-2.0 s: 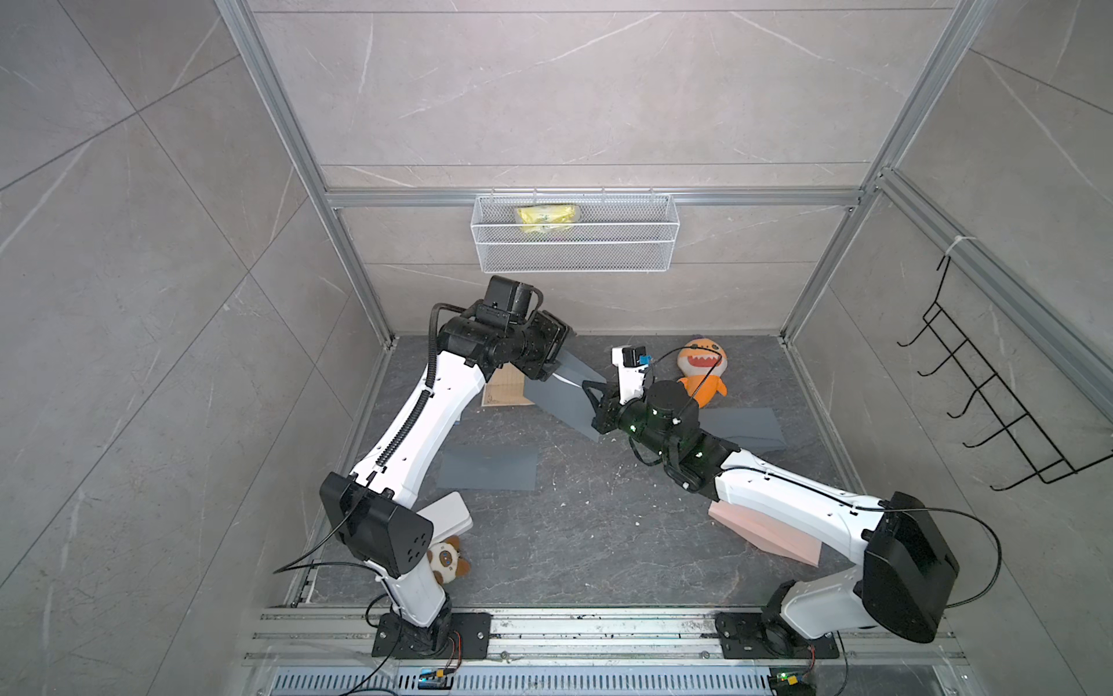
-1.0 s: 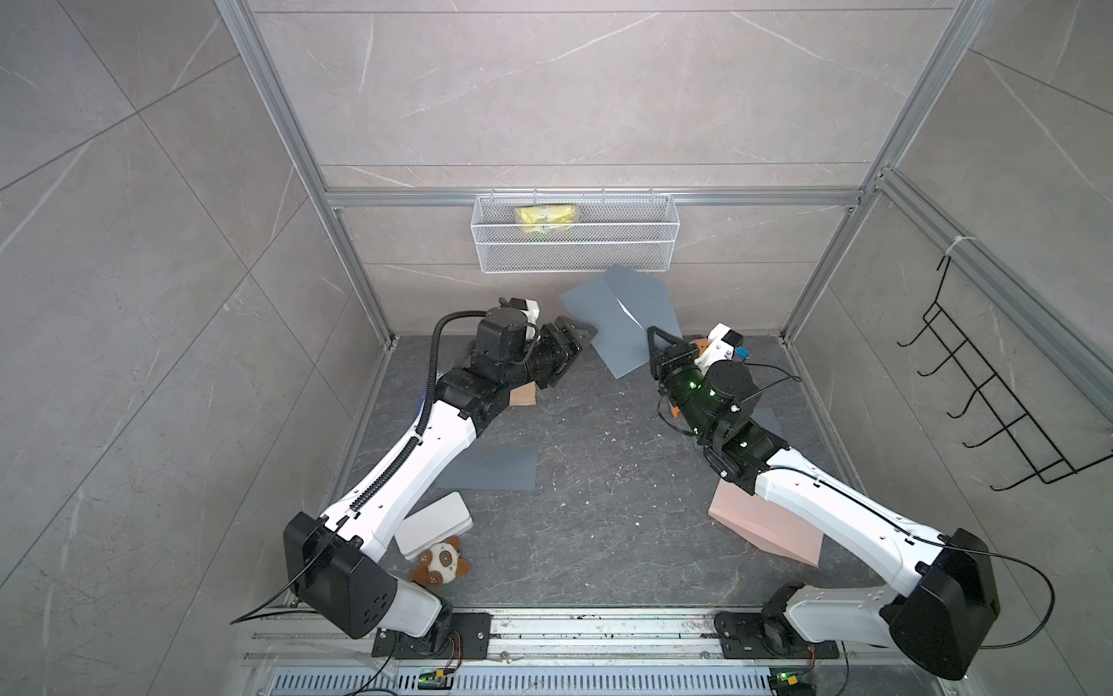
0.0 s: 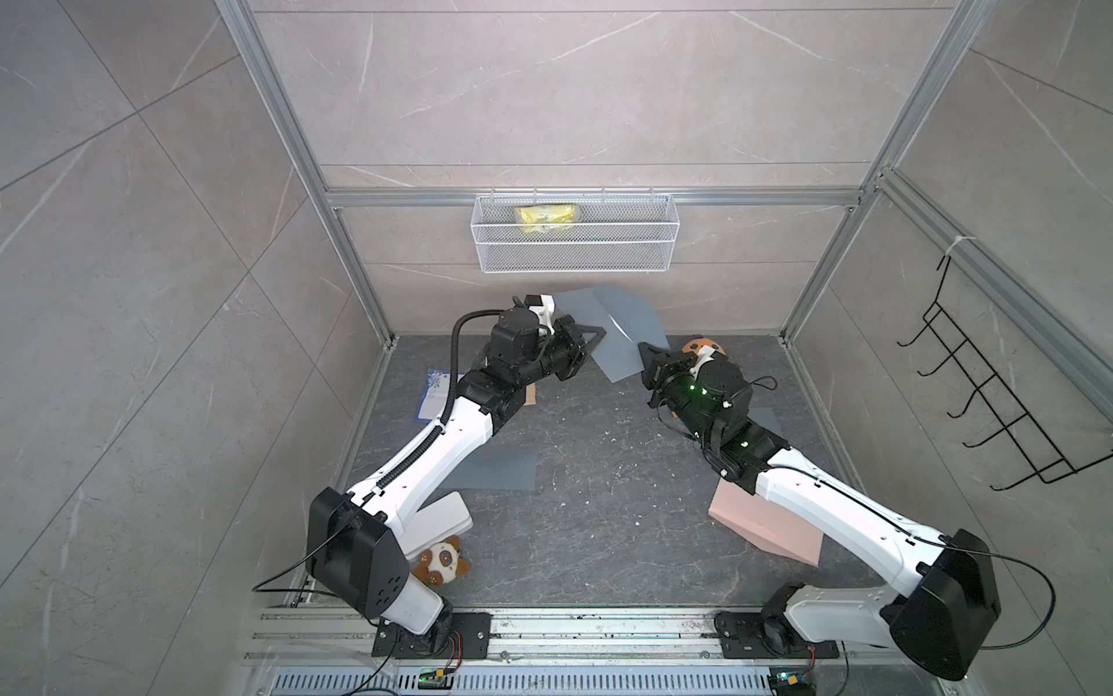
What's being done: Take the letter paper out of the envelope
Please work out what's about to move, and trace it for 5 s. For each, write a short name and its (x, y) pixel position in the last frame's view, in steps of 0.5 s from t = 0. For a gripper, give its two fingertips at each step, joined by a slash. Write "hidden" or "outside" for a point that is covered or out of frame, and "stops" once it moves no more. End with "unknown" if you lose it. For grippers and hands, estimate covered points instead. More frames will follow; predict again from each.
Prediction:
gray envelope: (612, 331) (607, 320) (604, 332) (609, 331) (617, 329) (624, 324) (627, 321) (631, 319) (631, 322) (654, 327) (653, 333)
white letter paper with blue border: (609, 332) (602, 320) (597, 330) (598, 331) (609, 327) (617, 322) (619, 319) (619, 317) (619, 320) (645, 325) (649, 332)
robot's left gripper: (603, 332)/(603, 331) (597, 320)/(597, 320) (590, 336)/(590, 336) (595, 330)/(595, 330) (608, 327)/(608, 327) (617, 322)/(617, 322) (617, 319)/(617, 319) (618, 319)/(618, 319) (617, 321)/(617, 320) (582, 342)/(598, 326) (618, 314)/(631, 304)
robot's right gripper: (640, 345)/(640, 346) (642, 335)/(655, 363) (632, 355)/(661, 360) (644, 344)/(662, 355) (637, 337)/(642, 353) (638, 335)/(638, 353) (632, 337)/(629, 355) (632, 339)/(628, 355) (630, 346)/(630, 348) (665, 350)/(666, 350) (661, 360)/(663, 360)

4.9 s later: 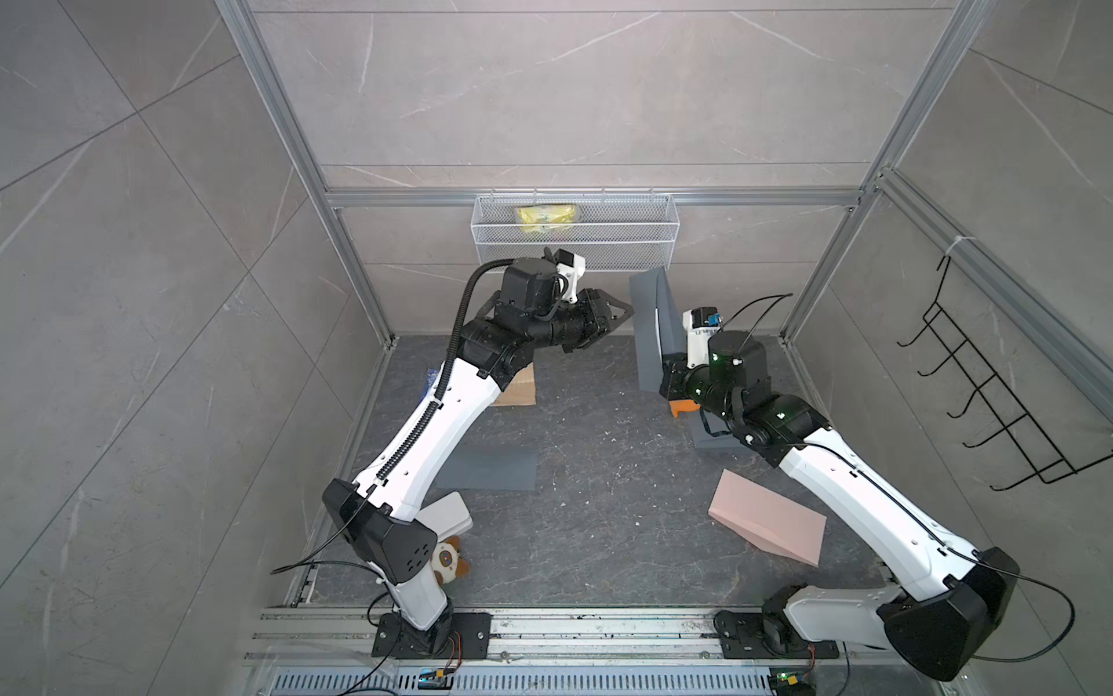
gray envelope: (656, 332) (645, 337) (634, 342) (628, 344) (626, 348) (626, 354) (622, 367) (617, 373) (610, 378) hidden hidden
white letter paper with blue border: (650, 331) (642, 336) (633, 342) (628, 344) (625, 348) (623, 354) (618, 365) (613, 370) (609, 374) hidden hidden
robot's left gripper: (616, 319)/(629, 310) (625, 317)/(635, 309) (632, 315)/(637, 311) (634, 319)/(638, 316) (633, 328)/(637, 325) (622, 331)/(626, 329) (605, 332)/(610, 330) (594, 341)/(603, 338) (590, 356)/(602, 351) (589, 362)/(597, 358) (591, 360)/(592, 360)
robot's right gripper: (662, 358)/(664, 358) (653, 366)/(655, 366) (643, 368)/(645, 368) (637, 371)/(639, 371) (633, 373)/(635, 373) (630, 379)/(631, 378) (627, 388)/(629, 387) (628, 391)/(630, 390) (624, 396)/(626, 395) (614, 394)/(617, 394) (608, 394)/(610, 393)

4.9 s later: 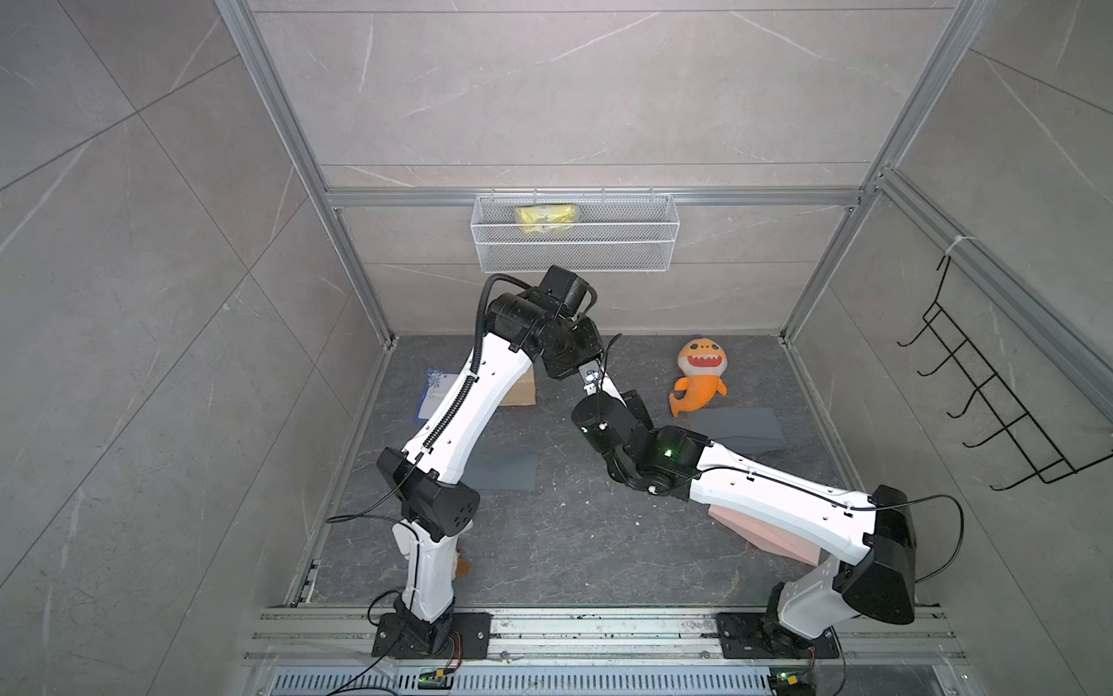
gray envelope: hidden hidden hidden (607, 369) (621, 391) (657, 473) (654, 485) (652, 494) stops
white letter paper with blue border: hidden hidden hidden (595, 357) (593, 325) (612, 364) (610, 385) (611, 401) (623, 390) (625, 385) (627, 382)
robot's left gripper: (592, 360)/(592, 360) (586, 357)/(586, 357) (581, 352)/(582, 351) (578, 332)/(578, 332) (572, 309)/(573, 309) (595, 346)/(595, 346) (593, 380)/(594, 380) (594, 385)/(594, 385) (602, 374)/(602, 373) stops
robot's right gripper: (609, 394)/(610, 393) (603, 397)/(605, 396) (608, 402)/(610, 401) (614, 403)/(616, 402) (629, 420)/(630, 419) (664, 486)/(665, 487) (673, 499)/(681, 506) (687, 501)/(700, 509) (685, 420)/(700, 435) (675, 374)/(676, 398) (651, 374)/(651, 396)

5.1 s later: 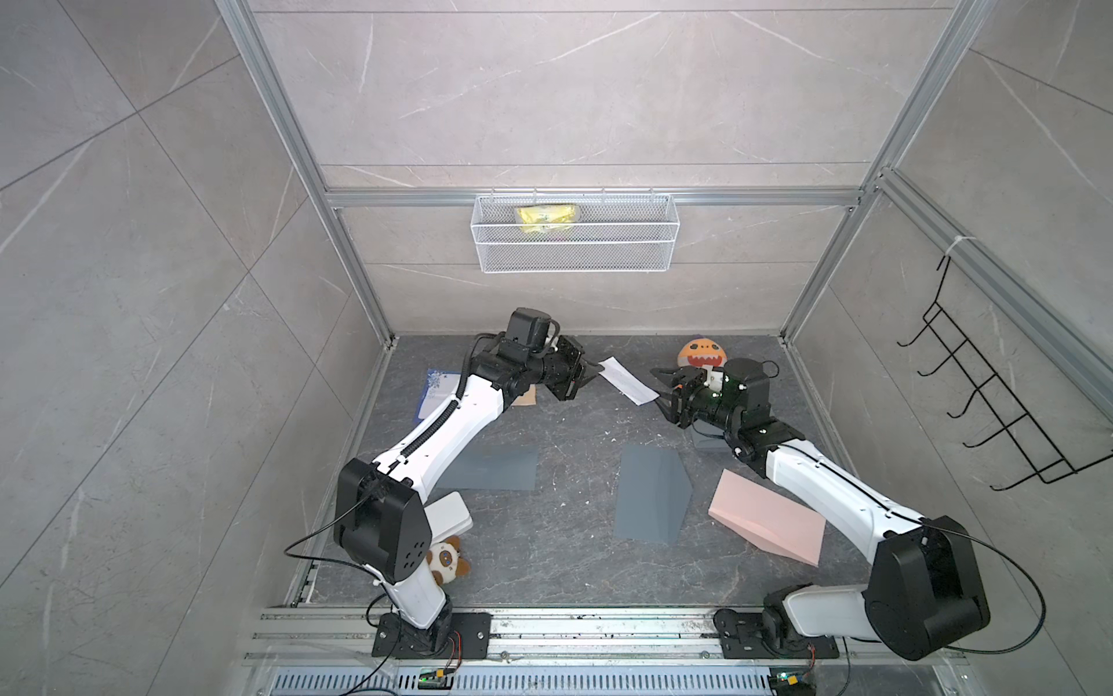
white letter paper with blue border: (628, 381) (628, 383) (630, 383) (630, 381) (627, 387) (648, 360) (651, 355) (645, 356) (640, 357) (638, 361) (608, 372)
robot's left gripper: (602, 369)/(602, 368) (602, 371)/(602, 371) (603, 372)/(603, 371) (605, 372)/(605, 372) (605, 373)/(606, 370) (589, 362)/(605, 345) (598, 347)/(614, 344) (619, 354)/(628, 353) (631, 358)/(633, 357) (632, 356)/(632, 356) (612, 364)/(613, 364)
robot's right gripper: (651, 370)/(651, 392) (648, 369)/(647, 389) (642, 367)/(640, 388) (632, 365)/(630, 383) (627, 379)/(627, 381) (645, 360)/(645, 362) (654, 344)/(655, 345) (649, 342)/(649, 343) (645, 338)/(645, 339) (644, 341)/(644, 342) (665, 357)/(679, 370)

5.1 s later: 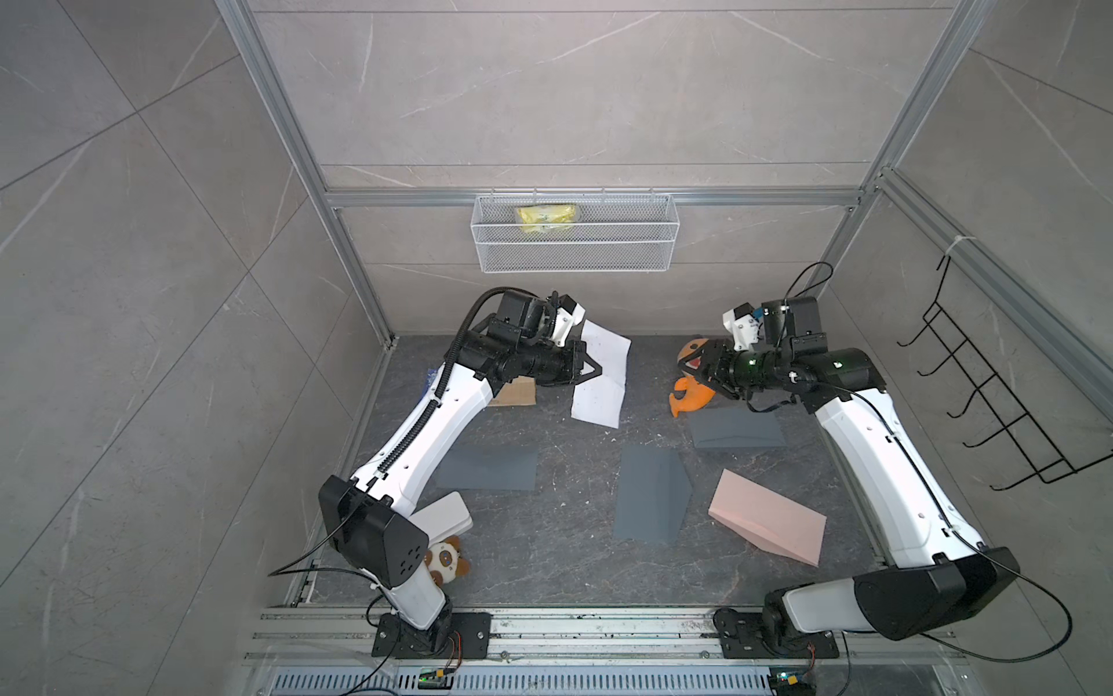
white letter paper with blue border: (600, 374) (563, 458) (563, 503) (562, 524) (550, 532) (541, 531) stops
robot's left gripper: (602, 372)/(602, 372) (572, 443)/(572, 443) (574, 495)/(574, 495) (573, 515)/(573, 515) (556, 524)/(560, 526) (548, 527)/(554, 531) (541, 525)/(556, 535) (540, 524)/(567, 539) (557, 506)/(589, 517) (490, 471)/(511, 442) (483, 473)/(487, 443)
robot's right gripper: (679, 364)/(696, 376) (699, 379)/(720, 388) (692, 387)/(712, 395) (690, 388)/(710, 396) (688, 394)/(708, 402) (687, 394)/(707, 402) (687, 394)/(707, 403) (687, 394)/(707, 403) (687, 394)/(707, 403) (660, 411)/(678, 416) (618, 443)/(636, 445)

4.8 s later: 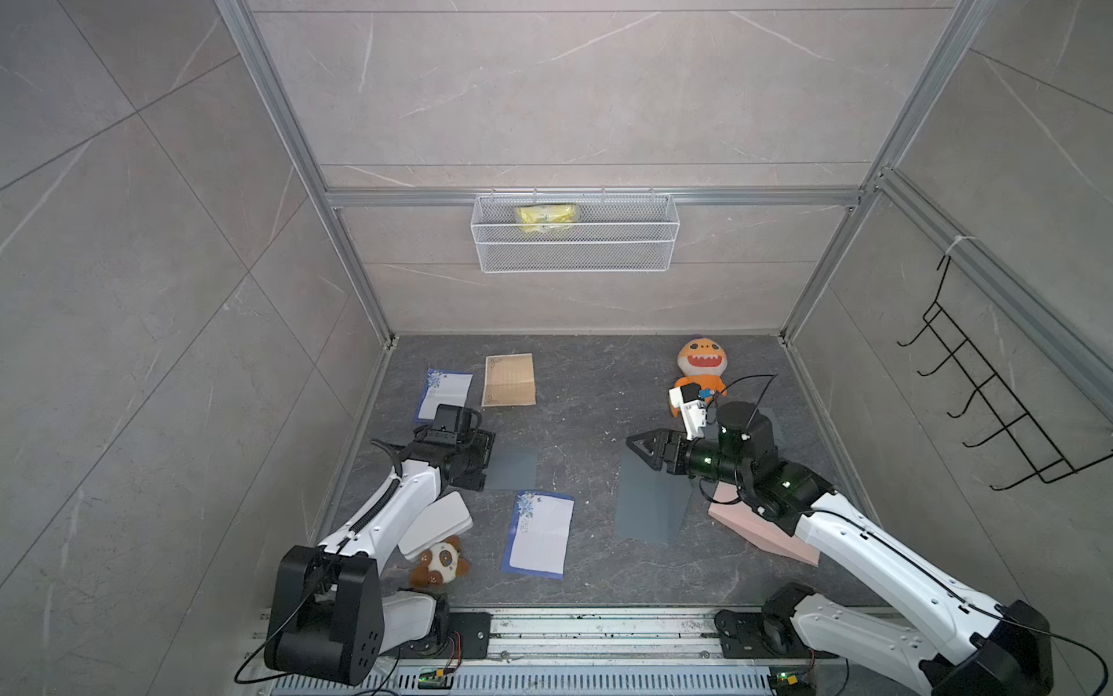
gray envelope: (487, 468) (487, 468) (487, 468) (487, 468) (488, 454) (491, 411) (509, 414) (527, 411) (531, 411) stops
robot's left gripper: (484, 474)/(491, 443) (485, 473)/(487, 449) (488, 464)/(489, 448) (490, 453)/(491, 446) (489, 437)/(489, 436) (485, 396)/(485, 396) (503, 387)/(503, 386) (525, 381)/(525, 381) (533, 385)/(533, 385) (535, 383)/(535, 383) (534, 388)/(546, 360)
robot's right gripper: (627, 441)/(645, 442) (606, 454)/(626, 457) (603, 458)/(622, 460) (599, 460)/(619, 463) (598, 457)/(617, 458) (594, 438)/(614, 424) (565, 410)/(584, 380) (551, 422)/(567, 393) (554, 413)/(564, 397) (560, 410)/(564, 403) (563, 407)/(564, 406)

